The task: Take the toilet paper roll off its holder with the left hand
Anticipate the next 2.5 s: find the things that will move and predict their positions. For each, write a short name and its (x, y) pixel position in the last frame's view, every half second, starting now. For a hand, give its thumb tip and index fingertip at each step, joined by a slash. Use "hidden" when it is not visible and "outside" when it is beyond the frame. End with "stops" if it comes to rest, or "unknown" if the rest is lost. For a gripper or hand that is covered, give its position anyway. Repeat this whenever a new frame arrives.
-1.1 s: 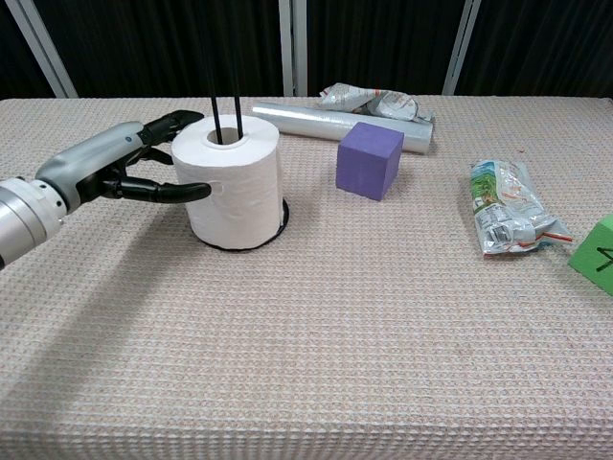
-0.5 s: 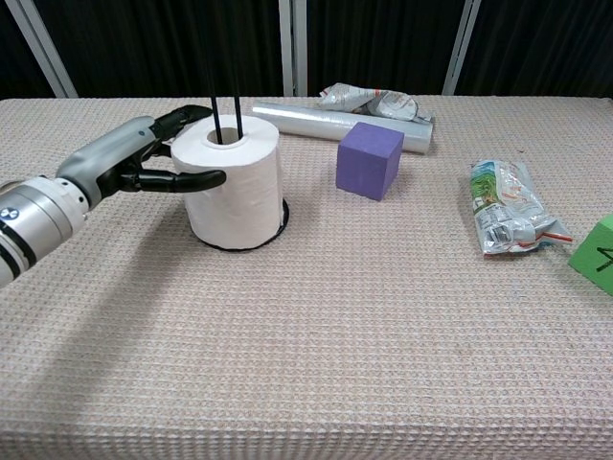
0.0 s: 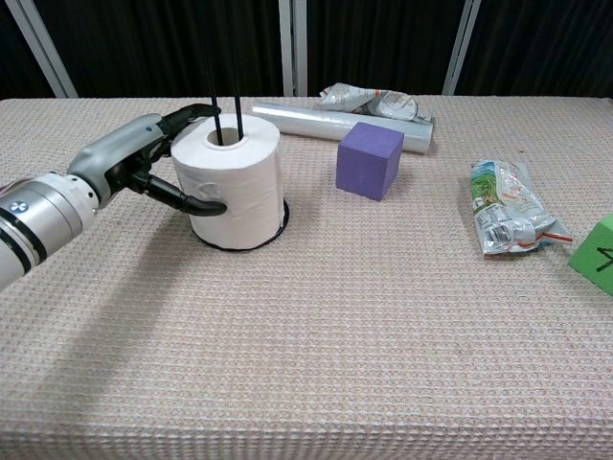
white toilet paper roll: (231, 182) (220, 119) hidden (10, 0) (65, 168) (57, 182)
robot hand: (226, 208)/(219, 111) (215, 142)/(203, 48) outside outside (61, 194)/(59, 100) (13, 190)/(0, 134)

